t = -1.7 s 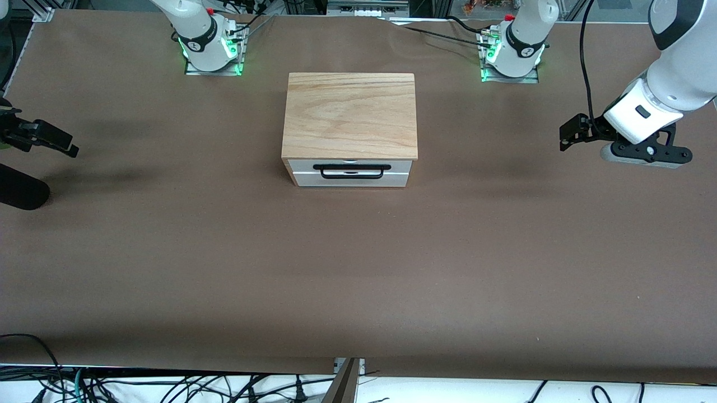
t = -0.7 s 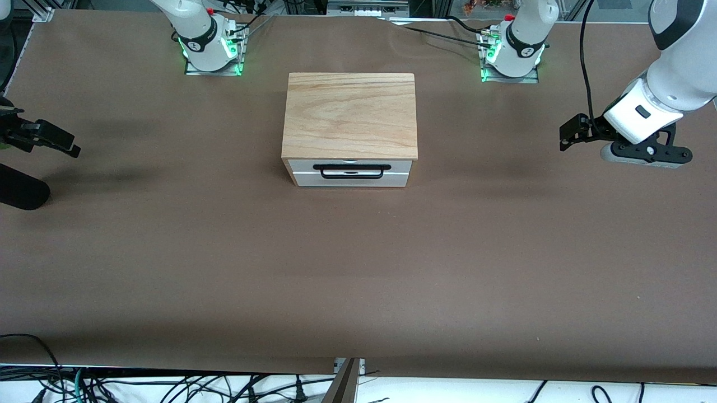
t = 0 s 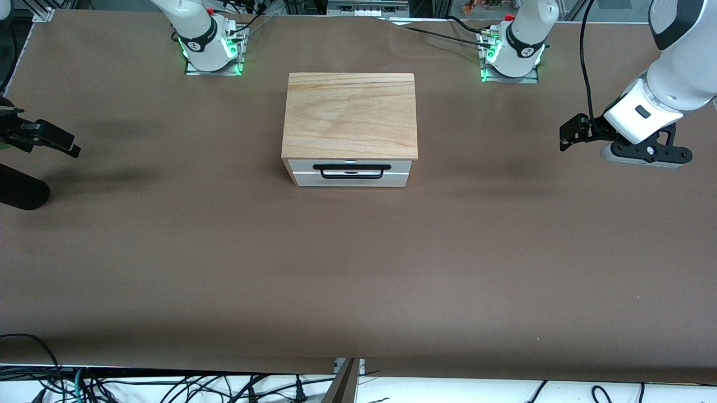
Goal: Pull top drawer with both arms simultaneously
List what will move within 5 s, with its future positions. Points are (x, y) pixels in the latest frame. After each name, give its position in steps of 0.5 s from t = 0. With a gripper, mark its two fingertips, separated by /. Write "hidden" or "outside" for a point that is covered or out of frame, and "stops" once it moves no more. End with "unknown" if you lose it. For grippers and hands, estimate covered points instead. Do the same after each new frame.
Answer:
robot's left gripper: (562, 147)/(604, 151) (562, 147)/(604, 151) (562, 147)/(604, 151) (562, 147)/(604, 151) (562, 147)/(604, 151) (559, 144)/(600, 150) (500, 146)/(536, 156) (458, 166)/(485, 175) (395, 187)/(412, 199) (379, 181)/(384, 195) (375, 173)/(378, 184)
robot's right gripper: (34, 149)/(76, 153) (33, 148)/(75, 153) (33, 149)/(75, 153) (33, 149)/(75, 153) (33, 149)/(75, 153) (33, 149)/(75, 153) (49, 156)/(90, 160) (76, 165)/(114, 168) (147, 188)/(168, 187) (207, 210)/(211, 205) (277, 205)/(275, 193)

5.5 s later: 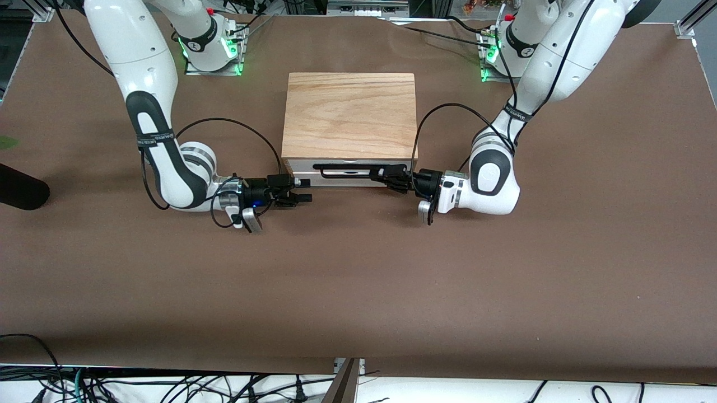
wooden top drawer with white front and black handle: (350, 128) (350, 128) (350, 128) (350, 128) (350, 130) (350, 136) (349, 148) (348, 163) (346, 173) stops
robot's left gripper: (370, 172)/(371, 176) (370, 173)/(371, 176) (370, 173)/(371, 176) (370, 173)/(371, 176) (370, 173)/(371, 176) (369, 179)/(370, 182) (369, 196)/(370, 198) (367, 214)/(368, 216) (366, 226)/(366, 227) (365, 226)/(366, 228) (365, 219)/(368, 226)
robot's right gripper: (314, 196)/(312, 182) (327, 183)/(324, 169) (334, 178)/(332, 169) (335, 175)/(334, 170) (335, 173)/(334, 170) (334, 179)/(333, 177) (333, 196)/(332, 194) (330, 213)/(330, 211) (329, 225)/(328, 223) (319, 242)/(318, 239) (307, 252)/(304, 244)

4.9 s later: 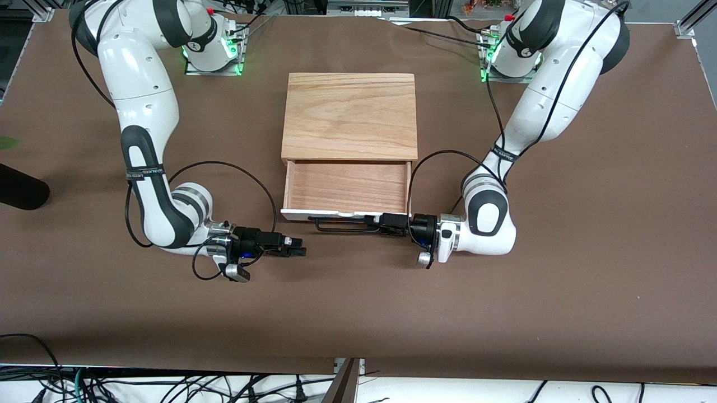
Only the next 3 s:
robot's left gripper: (364, 219)/(367, 225) (378, 222)/(384, 231) (424, 229)/(437, 243) (482, 212)/(509, 232) (536, 175)/(575, 193) (563, 150)/(607, 156) (563, 150)/(607, 156)
robot's right gripper: (308, 251)/(304, 243) (291, 253)/(291, 249) (253, 246)/(263, 250) (219, 245)/(241, 250) (128, 240)/(160, 244) (31, 215)/(76, 221) (35, 173)/(80, 177)

